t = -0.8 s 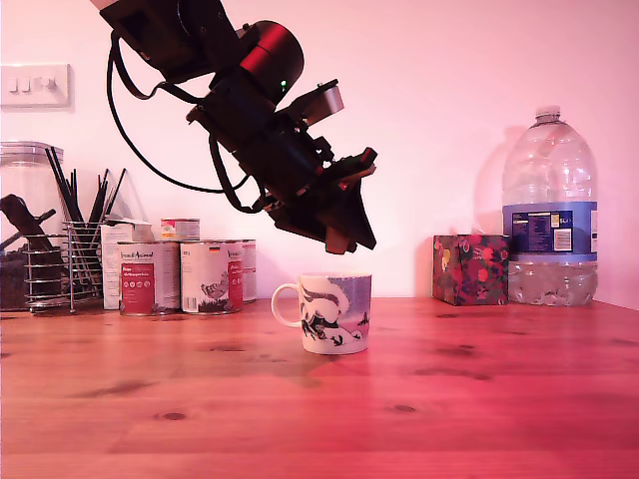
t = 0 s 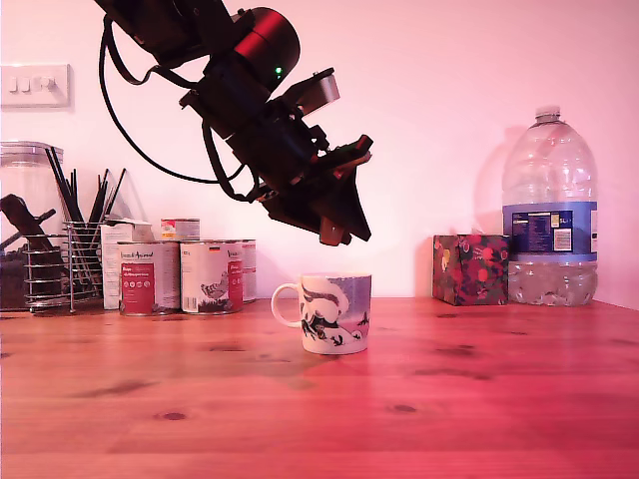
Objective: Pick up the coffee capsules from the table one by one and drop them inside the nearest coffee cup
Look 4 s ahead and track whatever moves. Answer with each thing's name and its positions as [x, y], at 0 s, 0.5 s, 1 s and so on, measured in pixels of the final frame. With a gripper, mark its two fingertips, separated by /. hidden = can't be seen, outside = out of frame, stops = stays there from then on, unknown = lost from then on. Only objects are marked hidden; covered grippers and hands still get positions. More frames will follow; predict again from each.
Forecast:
brown coffee capsule: [332, 231] [329, 219] [316, 176] [319, 214] [321, 237] hidden hidden hidden hidden
gripper: [354, 243]/[370, 240] [340, 227]/[355, 225] [331, 191]/[345, 188] [338, 243]/[353, 241] [340, 252]/[355, 249] [333, 255]/[360, 249] [340, 244]/[367, 238] [343, 231]/[358, 228] [261, 167]/[267, 166]

